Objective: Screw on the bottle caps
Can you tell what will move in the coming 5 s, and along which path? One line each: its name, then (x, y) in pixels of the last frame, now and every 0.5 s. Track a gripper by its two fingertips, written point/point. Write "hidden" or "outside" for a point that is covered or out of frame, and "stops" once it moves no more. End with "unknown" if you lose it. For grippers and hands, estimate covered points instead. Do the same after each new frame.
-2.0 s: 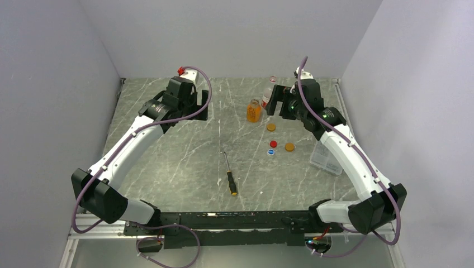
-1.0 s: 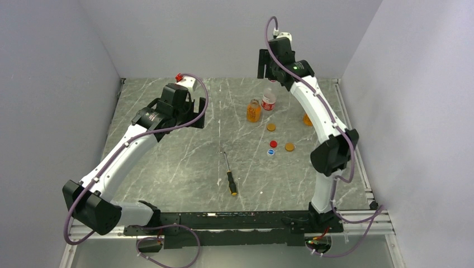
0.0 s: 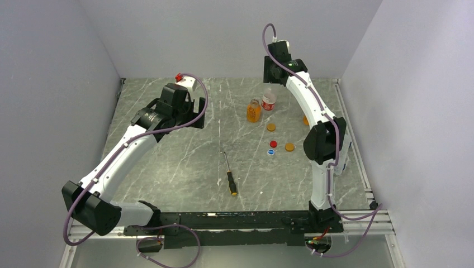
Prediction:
clear bottle with red label: (270, 95) (270, 95) (270, 95) (276, 94) (265, 100) (249, 109) (237, 116) (233, 117) (215, 117) (212, 121) (211, 122)
robot's left gripper: (181, 116)/(203, 120) (181, 117)/(203, 121) (183, 117)/(205, 122) (199, 108)/(219, 114) (221, 101)/(236, 117) (231, 110)/(240, 131) (233, 110)/(242, 129) (232, 115)/(237, 125) (211, 115)/(218, 123) (208, 118)/(215, 127) (208, 119)/(214, 128)
robot's right gripper: (269, 80)/(280, 80) (271, 78)/(278, 78) (272, 77)/(279, 78) (278, 76)/(285, 77) (273, 87)/(281, 88) (251, 97)/(258, 98) (247, 96)/(253, 96) (243, 97)/(262, 100) (265, 124)/(286, 127) (268, 141)/(280, 143) (270, 143)/(279, 144)

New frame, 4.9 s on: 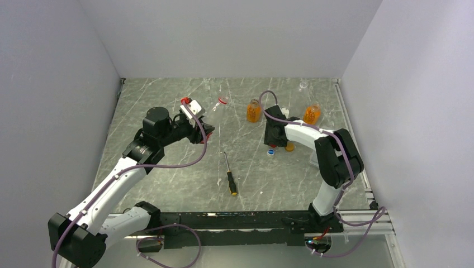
clear bottle with red label: (211, 122) (212, 123) (217, 136) (219, 147) (221, 151) (221, 152) (221, 153) (221, 154) (220, 153) (219, 149) (216, 140)
red bottle cap: (273, 144) (272, 144) (264, 132) (251, 125) (244, 128) (241, 132) (240, 135) (240, 138) (239, 138) (238, 135) (236, 128)
robot's left gripper: (208, 119)/(214, 128) (208, 121)/(215, 129) (214, 131)/(218, 140) (219, 145)/(221, 155) (220, 146)/(221, 157) (220, 147)/(221, 157) (222, 150)/(222, 160) (221, 152)/(222, 162) (220, 150)/(221, 160) (218, 145)/(220, 154) (214, 133)/(218, 142)
robot's right gripper: (269, 143)/(279, 144) (270, 143)/(276, 144) (262, 132)/(268, 132) (249, 123)/(253, 121) (243, 129)/(245, 127) (241, 133)/(242, 130) (240, 137)/(242, 134) (240, 140)/(242, 137) (239, 139)/(241, 136) (238, 136)/(241, 133) (234, 125)/(239, 127)

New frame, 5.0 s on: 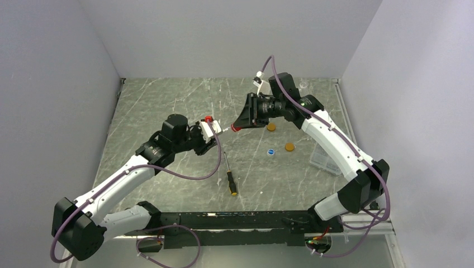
clear bottle with red label: (216, 139) (218, 137) (221, 146) (223, 156) (223, 156) (223, 156) (220, 144) (217, 133) (222, 149) (222, 158) (221, 158)
red bottle cap: (236, 127) (241, 124) (239, 132) (241, 140) (240, 140) (239, 139) (239, 128) (238, 117) (239, 132) (239, 140) (238, 141)
robot's left gripper: (214, 134)/(218, 143) (214, 130)/(219, 138) (220, 143)/(222, 152) (226, 154)/(225, 162) (226, 154)/(225, 163) (225, 153)/(225, 161) (216, 130)/(220, 138) (211, 121)/(216, 129) (220, 141)/(222, 150) (224, 155)/(223, 164) (225, 156)/(223, 164)
robot's right gripper: (234, 126)/(239, 127) (231, 121)/(240, 126) (246, 120)/(259, 112) (242, 139)/(248, 125) (237, 143)/(241, 133) (238, 140)/(240, 134) (231, 117)/(236, 116) (227, 108)/(235, 110) (241, 121)/(256, 108) (238, 142)/(243, 130) (237, 144)/(240, 136)

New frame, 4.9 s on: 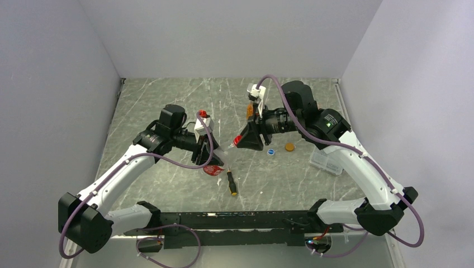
clear bottle with red label: (221, 158) (221, 157) (216, 142) (207, 130) (206, 123) (206, 111) (198, 99) (196, 93) (195, 94) (194, 97) (194, 98)
red bottle cap: (238, 141) (237, 140) (231, 125) (224, 113) hidden (219, 91) (203, 79) (198, 75) (195, 76) (194, 80) (194, 81)
robot's left gripper: (225, 156)/(223, 164) (225, 156)/(223, 164) (216, 138)/(219, 147) (205, 126)/(210, 133) (205, 118)/(211, 125) (205, 107)/(212, 113) (196, 97)/(204, 101) (193, 95)/(200, 97) (193, 93)/(201, 95) (193, 95)/(200, 97) (192, 97)/(199, 99)
robot's right gripper: (237, 145)/(240, 135) (236, 142)/(239, 136) (229, 126)/(235, 123) (219, 112)/(226, 113) (219, 105)/(226, 105) (224, 102)/(246, 100) (234, 115)/(254, 112) (241, 123)/(261, 119) (243, 127)/(263, 123) stops

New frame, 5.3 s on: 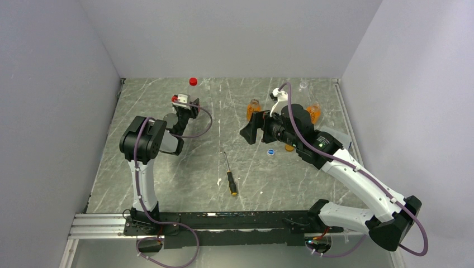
robot's left gripper: (192, 97)/(199, 99) (188, 99)/(200, 102) (184, 99)/(202, 103) (181, 97)/(200, 100) (174, 93)/(195, 97) (192, 114)/(214, 119) (199, 136)/(219, 141) (201, 133)/(221, 138) (200, 130)/(220, 136) (200, 130)/(220, 136) (212, 119)/(229, 130)
robot's right gripper: (242, 131)/(262, 126) (241, 131)/(261, 127) (241, 132)/(260, 128) (242, 132)/(262, 128) (250, 130)/(272, 128) (268, 132)/(289, 135) (269, 148)/(287, 151) (254, 105)/(272, 106) (250, 102)/(262, 102) (252, 104)/(260, 103) (251, 106)/(259, 106)

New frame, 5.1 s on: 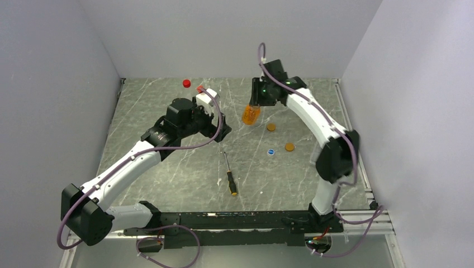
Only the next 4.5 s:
small orange bottle: (252, 113) (245, 119) (240, 123) (237, 122) (231, 119) (224, 119) (224, 121) (226, 125) (230, 133) (233, 142)
orange bottle cap: (290, 147) (290, 147) (290, 147) (290, 147) (290, 147) (290, 147) (289, 147) (286, 147) (275, 137) (259, 128)
robot's left gripper: (214, 117)/(231, 129) (225, 112)/(236, 133) (232, 114)/(240, 137) (237, 121)/(241, 133) (223, 118)/(230, 127) (217, 122)/(225, 131) (216, 124)/(224, 134) (217, 123)/(225, 132) (225, 135)/(229, 146) (230, 141)/(231, 154)
robot's right gripper: (251, 104)/(260, 104) (250, 111)/(258, 110) (246, 115)/(252, 114) (245, 115)/(251, 114) (266, 116)/(287, 119) (281, 146)/(296, 149) (285, 145)/(297, 148) (286, 146)/(293, 148) (272, 129)/(279, 130) (259, 129)/(262, 127)

